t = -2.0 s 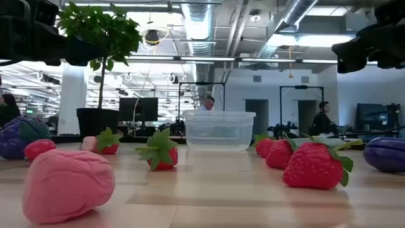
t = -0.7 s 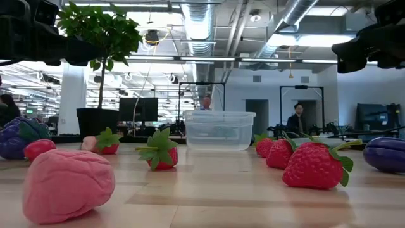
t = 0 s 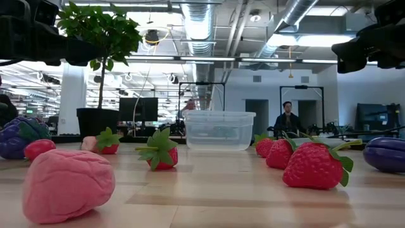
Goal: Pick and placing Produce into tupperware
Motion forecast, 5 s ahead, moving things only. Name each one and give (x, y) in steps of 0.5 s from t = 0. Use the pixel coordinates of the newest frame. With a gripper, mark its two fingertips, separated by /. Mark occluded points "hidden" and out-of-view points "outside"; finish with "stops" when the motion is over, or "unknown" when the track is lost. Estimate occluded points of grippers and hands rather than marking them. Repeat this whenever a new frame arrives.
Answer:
robot's left gripper: (105, 52)/(90, 48) (105, 52)/(90, 48) (106, 48)/(92, 32) (110, 60)/(108, 38) (109, 65)/(109, 43) (109, 68)/(109, 48) (109, 66)/(107, 42) (109, 53)/(105, 28) (109, 61)/(107, 37) (106, 14)/outside (120, 34)/(107, 5)
robot's right gripper: (362, 36)/(332, 48) (362, 36)/(332, 48) (362, 36)/(332, 48) (360, 31)/(331, 42) outside outside/(328, 2) outside/(319, 23) outside/(316, 14) outside/(295, 27) outside/(269, 19) (297, 57)/(288, 71)

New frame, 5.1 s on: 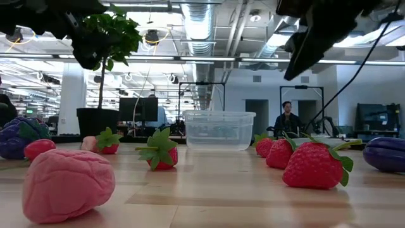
small red toy strawberry: (265, 147) (265, 147) (265, 147) (265, 147) (265, 147) (260, 147) (235, 146) (228, 148) stops
robot's left gripper: (120, 38)/(107, 10) (103, 61)/(91, 37) (90, 68)/(78, 46) (80, 78)/(71, 54) (73, 87)/(64, 67) (71, 90)/(61, 70) (69, 93)/(60, 73) (68, 94)/(58, 75) (71, 93)/(63, 74) (74, 93)/(70, 74) (78, 92)/(75, 74)
robot's right gripper: (297, 67)/(287, 78) (274, 112)/(271, 115) (261, 116)/(275, 123) (257, 97)/(280, 110) (255, 96)/(281, 109) (252, 120)/(279, 130) (254, 140)/(282, 146) (233, 128)/(254, 136) (231, 117)/(240, 126) (240, 108)/(238, 112) (239, 112)/(234, 113)

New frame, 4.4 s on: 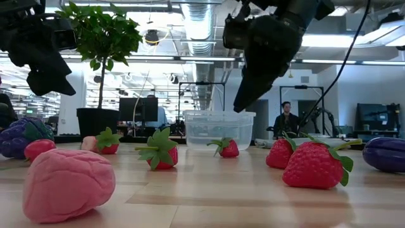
small red toy strawberry: (228, 148) (228, 148) (228, 148) (228, 148) (239, 148) (256, 149) (257, 149) (261, 149) (267, 149) (271, 149) (271, 148)
robot's left gripper: (74, 93)/(68, 74) (77, 92)/(74, 74) (79, 92)/(77, 75) stops
robot's right gripper: (238, 106)/(237, 111) (240, 112)/(235, 113) (237, 113)/(231, 115) (234, 125)/(228, 126) (228, 136)/(223, 136) (231, 139)/(228, 140) (255, 147)/(246, 148) (264, 151)/(254, 151) (268, 154)/(259, 152) (265, 153)/(260, 152) (255, 149)/(253, 150)

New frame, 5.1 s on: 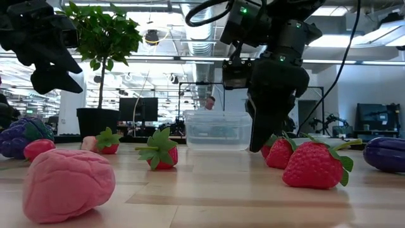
small red toy strawberry: (271, 148) (271, 148) (270, 148) (270, 148) (270, 148) (270, 148) (270, 148) (270, 148) (265, 148) (256, 148) (248, 148)
robot's right gripper: (256, 149)/(254, 150) (262, 135)/(259, 137) (285, 132)/(269, 131) (284, 132)/(266, 133) (281, 138)/(269, 138) (280, 138)/(274, 138) (274, 136)/(277, 139) (270, 136)/(285, 139) (263, 134)/(291, 141) (252, 146)/(284, 154) (253, 153)/(284, 159)

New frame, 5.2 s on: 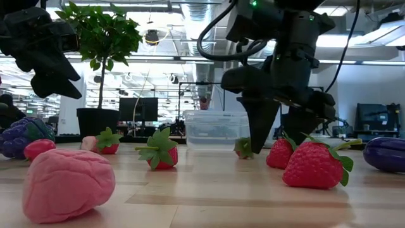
small red toy strawberry: (244, 148) (242, 148) (240, 148) (238, 148) (237, 148) (237, 148) (237, 148) (237, 148) (237, 148) (237, 148) (233, 145)
robot's right gripper: (252, 153)/(282, 159) (221, 130)/(252, 144) (224, 132)/(249, 143) (230, 133)/(240, 139) (231, 136)/(234, 139) (233, 137)/(232, 138) (234, 139)/(233, 138) (237, 139)/(232, 138) (237, 141)/(233, 139) (241, 157)/(237, 153) (238, 156)/(237, 154)

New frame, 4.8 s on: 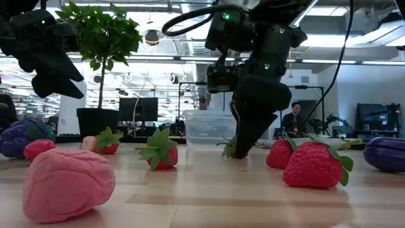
small red toy strawberry: (237, 148) (227, 141) (218, 134) (205, 115) (192, 85) (196, 76) (208, 81) (220, 87) (224, 96) (217, 119) (206, 139)
robot's left gripper: (82, 96)/(81, 81) (82, 97)/(81, 81) (82, 97)/(80, 81) (80, 97)/(80, 80) (80, 97)/(79, 80) (80, 97)/(79, 80) (80, 97)/(79, 80) (80, 97)/(80, 80) (84, 92)/(85, 73) (86, 91)/(88, 71) (86, 91)/(88, 71)
robot's right gripper: (239, 156)/(237, 153) (234, 154)/(234, 153) (221, 146)/(224, 146) (196, 113)/(202, 119) (182, 80)/(188, 89) (190, 64)/(197, 72) (205, 65)/(211, 71) (223, 83)/(229, 89) (216, 99)/(223, 106) (218, 101)/(225, 107) (215, 95)/(224, 104)

